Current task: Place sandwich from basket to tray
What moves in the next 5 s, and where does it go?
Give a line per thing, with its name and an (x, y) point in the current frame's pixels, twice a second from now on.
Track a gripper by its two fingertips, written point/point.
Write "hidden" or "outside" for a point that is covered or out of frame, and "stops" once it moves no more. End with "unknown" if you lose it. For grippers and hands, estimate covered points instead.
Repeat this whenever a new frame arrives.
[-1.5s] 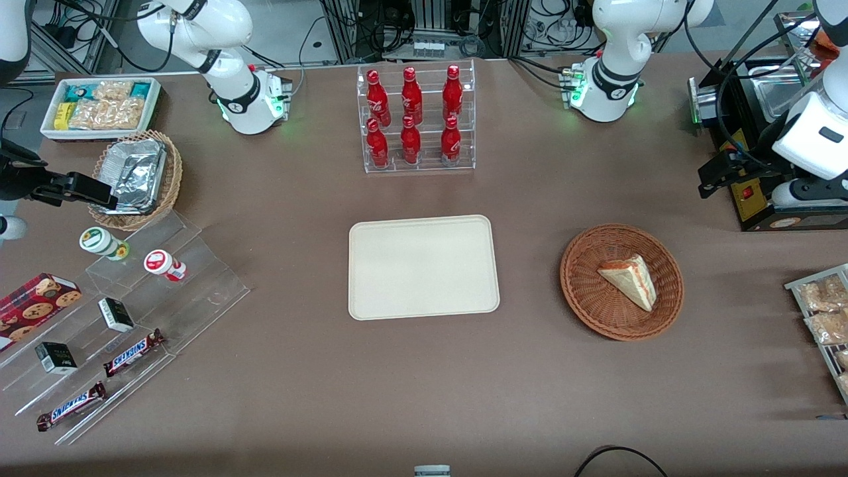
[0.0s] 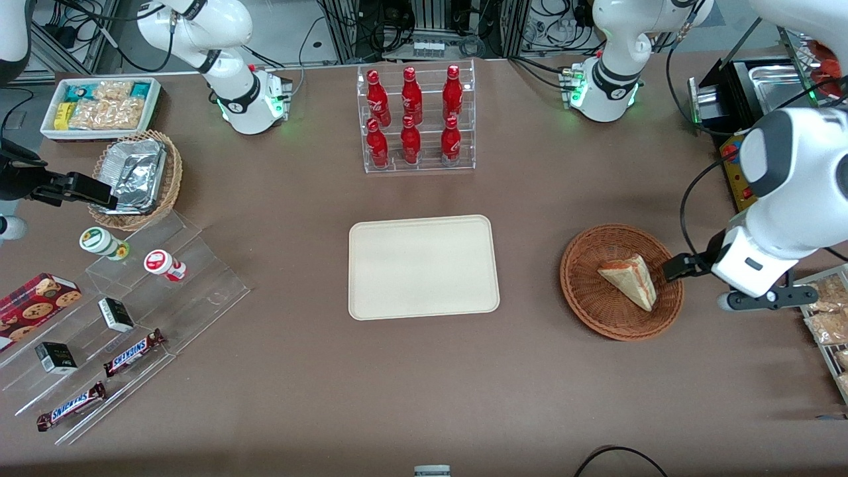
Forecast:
triangular sandwich: (631, 281) (631, 281) (631, 281) (631, 281) (631, 281) (631, 281) (639, 283) (626, 268) (547, 253) (475, 255) (441, 260)
gripper: (670, 277)/(717, 272) (646, 294)/(682, 276) (632, 284)/(660, 265) (628, 276)/(655, 256) (624, 276)/(649, 256) (625, 276)/(640, 263) (638, 274)/(645, 268) (629, 254)/(635, 251) (544, 234)/(550, 233) (469, 230)/(476, 229) (436, 234)/(442, 234)

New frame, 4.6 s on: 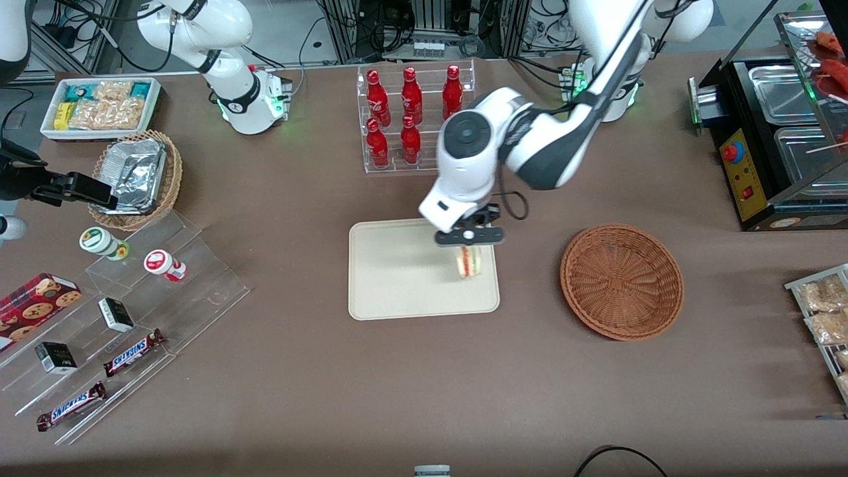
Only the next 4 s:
triangular sandwich: (468, 256) (438, 261) (425, 263) (421, 263) stops
gripper: (463, 229)/(469, 229) (433, 236)/(439, 236) (421, 247)/(427, 247) (418, 248)/(423, 248) (406, 248)/(430, 249) (413, 245)/(453, 240) (488, 242)/(534, 230) (579, 218)/(631, 209) (657, 198)/(714, 196)

